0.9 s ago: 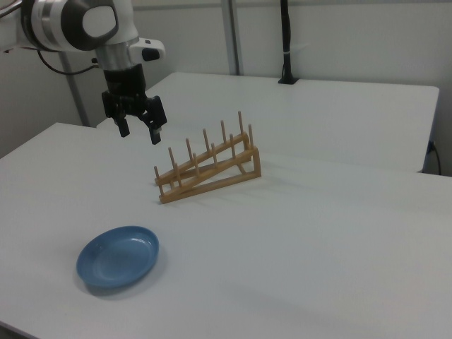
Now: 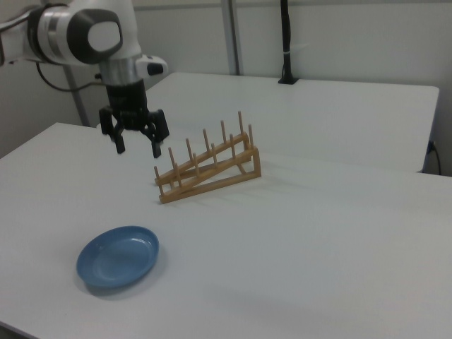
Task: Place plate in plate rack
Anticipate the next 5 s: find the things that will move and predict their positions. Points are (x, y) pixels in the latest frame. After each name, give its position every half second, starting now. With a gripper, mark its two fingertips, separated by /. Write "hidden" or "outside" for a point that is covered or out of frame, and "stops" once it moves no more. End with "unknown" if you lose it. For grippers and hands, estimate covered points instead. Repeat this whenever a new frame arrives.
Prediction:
blue plate: (118, 257) (118, 257) (123, 246) (129, 234) (145, 206) (167, 167) (189, 128) (198, 129) (198, 146) stops
gripper: (158, 156)/(125, 152) (170, 236)/(135, 239) (163, 263)/(154, 264) (163, 248)/(160, 248) (175, 167)/(173, 168) (195, 103)/(193, 104) (211, 96)/(210, 96) (205, 125)/(204, 125) (209, 120)/(195, 127) (199, 110)/(181, 113) (164, 127)/(137, 125)

